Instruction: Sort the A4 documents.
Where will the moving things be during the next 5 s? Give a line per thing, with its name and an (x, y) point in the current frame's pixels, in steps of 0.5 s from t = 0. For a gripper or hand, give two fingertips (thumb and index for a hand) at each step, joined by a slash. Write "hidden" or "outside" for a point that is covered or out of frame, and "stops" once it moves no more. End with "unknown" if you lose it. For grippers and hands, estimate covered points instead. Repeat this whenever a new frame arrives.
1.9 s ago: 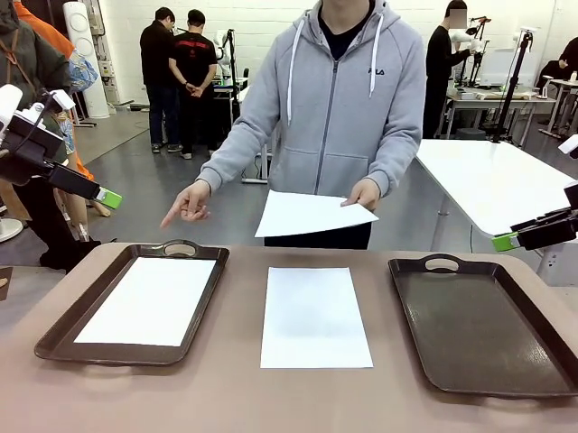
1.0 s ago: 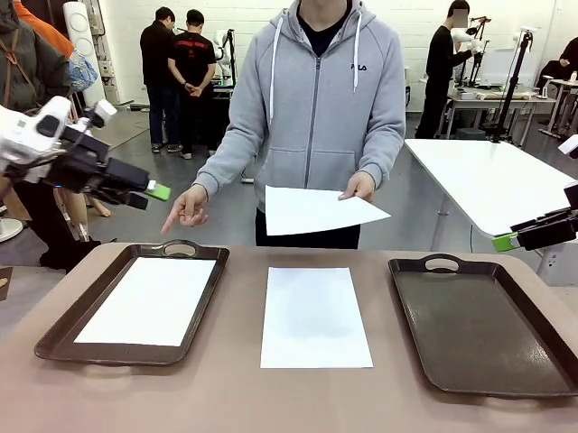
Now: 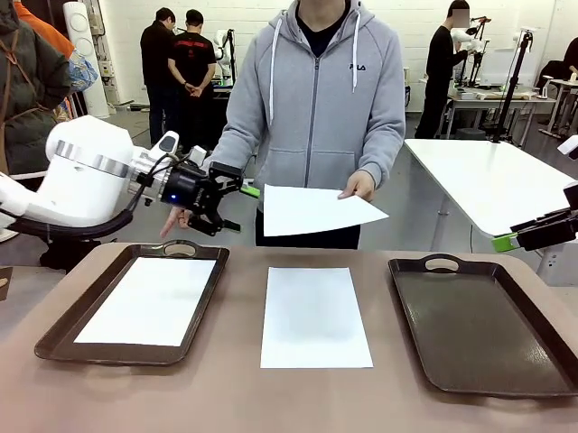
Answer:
white A4 sheet: (317, 210) (312, 213) (310, 215) (311, 215) (313, 214) (315, 211) (314, 212) (310, 216) (305, 221) (291, 228) (267, 243)
hand on the right: (338, 198)/(352, 204) (335, 199)/(350, 205) (335, 199)/(350, 206) (335, 199)/(350, 206) (333, 199)/(350, 206) (333, 198)/(349, 204) (335, 196)/(349, 204) (341, 197)/(350, 205) (346, 199)/(350, 207) (347, 211)/(352, 217) (354, 245)/(360, 249)
robot's left gripper: (260, 196)/(244, 228) (278, 187)/(270, 226) (279, 183)/(277, 224) (285, 179)/(287, 216) (289, 193)/(290, 209) (289, 205)/(289, 205) (288, 206)/(288, 206) (287, 208)/(287, 208) (287, 208)/(287, 208) (287, 208)/(287, 208) (260, 222)/(260, 222)

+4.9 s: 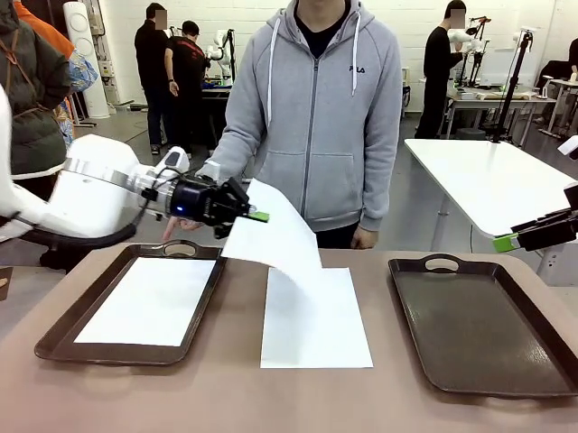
white A4 sheet: (278, 237) (220, 268) (197, 277) (174, 285) (156, 296) (154, 297) (152, 298) stops
hand on the left: (187, 225)/(163, 241) (187, 223)/(163, 240) (187, 223)/(164, 240) (187, 223)/(164, 239) (186, 223)/(163, 240) (185, 223)/(162, 241) (185, 222)/(162, 241) (185, 221)/(162, 240) (186, 220)/(162, 239) (186, 219)/(163, 237) (212, 214)/(207, 217)
robot's left gripper: (271, 220)/(271, 220) (215, 244)/(215, 244) (179, 272)/(178, 273) (150, 275)/(150, 275) (137, 281)/(137, 281) (134, 283)/(134, 283) (131, 294)/(131, 294) (134, 294)/(127, 296) (138, 288)/(115, 296) (130, 282)/(100, 289) (133, 276)/(100, 285)

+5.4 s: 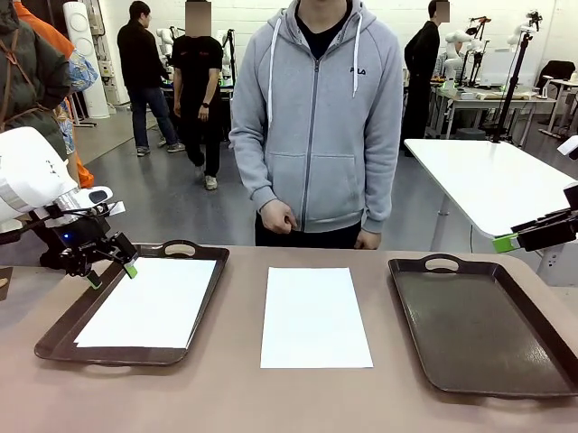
white A4 sheet: (313, 315) (313, 315) (313, 315) (313, 315) (313, 315) (313, 315) (314, 312) (316, 304) (318, 296) (313, 277) (308, 256)
hand on the left: (296, 226)/(288, 229) (300, 229)/(293, 231) (279, 237)/(272, 240) (262, 243)/(254, 247) (256, 242)/(249, 244) (262, 242)/(254, 244) (266, 242)/(259, 243) (268, 241)/(263, 243) (271, 239)/(267, 243) (272, 227)/(267, 230) (274, 212)/(266, 214)
hand on the right: (356, 245)/(363, 249) (359, 247)/(365, 251) (356, 247)/(362, 250) (353, 246)/(360, 250) (353, 245)/(360, 249) (353, 245)/(360, 249) (353, 243)/(359, 247) (352, 237)/(357, 242) (351, 230)/(355, 237) (350, 219)/(356, 231) (349, 207)/(358, 225)
robot's left gripper: (133, 276)/(100, 285) (133, 276)/(100, 285) (153, 262)/(123, 261) (151, 178)/(119, 180) (107, 193)/(97, 182) stops

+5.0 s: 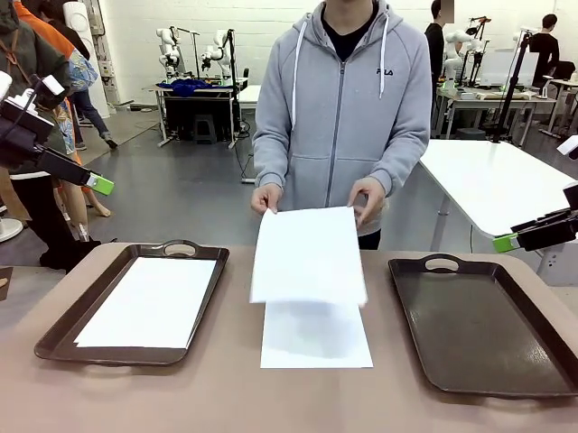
white A4 sheet: (308, 256) (304, 244) (301, 231) (301, 225) (302, 224) (303, 221) (306, 214) (309, 214) (314, 218) (317, 212) (315, 218)
hand on the left: (274, 212)/(266, 214) (260, 212)/(259, 215) (247, 211)/(253, 216) (221, 211)/(224, 217) (194, 213)/(171, 222) (195, 207)/(166, 216) (192, 208)/(163, 218) (195, 210)/(165, 221) (200, 210)/(171, 221) (191, 218)/(161, 230) (184, 220)/(154, 232)
hand on the right: (349, 207)/(358, 225) (342, 209)/(354, 222) (336, 212)/(350, 219) (334, 214)/(349, 217) (339, 213)/(354, 216) (337, 209)/(353, 214) (334, 204)/(349, 209) (338, 203)/(353, 208) (344, 205)/(359, 210) (345, 201)/(362, 206) (339, 205)/(356, 209)

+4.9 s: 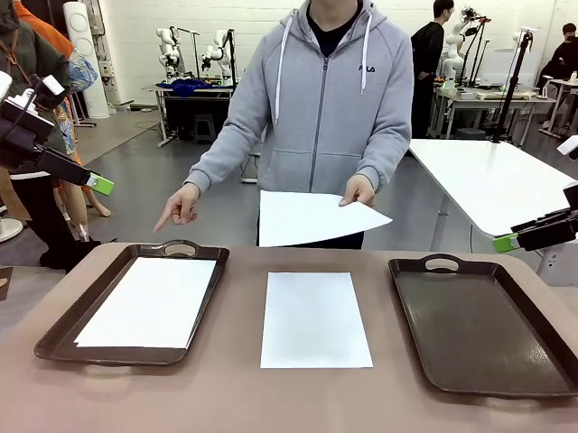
white A4 sheet: (315, 217) (314, 218) (313, 219) (311, 218) (309, 217) (305, 218) (301, 221) (301, 222) (301, 221) (301, 218) (299, 223)
robot's left gripper: (111, 190)/(100, 181) (129, 183)/(117, 181) (197, 207)/(183, 223) (223, 205)/(217, 241) (247, 196)/(244, 234) (271, 208)/(267, 246) (272, 201)/(268, 239) (277, 198)/(276, 229) (280, 208)/(280, 219) (278, 213)/(278, 215) (278, 211)/(278, 211)

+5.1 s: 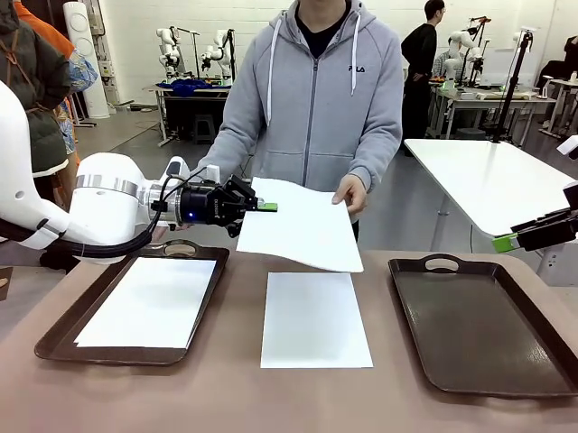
white A4 sheet: (299, 225) (294, 227) (289, 229) (284, 231) (249, 258) (197, 273) (172, 281) (161, 292) (150, 301) stops
hand on the right: (332, 202)/(348, 210) (342, 215)/(354, 221) (352, 227)/(361, 232) (362, 240)/(368, 243) (358, 244)/(365, 248) stops
robot's left gripper: (278, 210)/(278, 210) (277, 212)/(277, 212) (277, 212)/(277, 212) (277, 213)/(277, 213) (252, 236)/(252, 236) (195, 246)/(195, 246) (165, 255)/(165, 255) (152, 273)/(152, 274) (137, 286)/(137, 287) (136, 287)/(136, 288) (141, 282)/(130, 290)

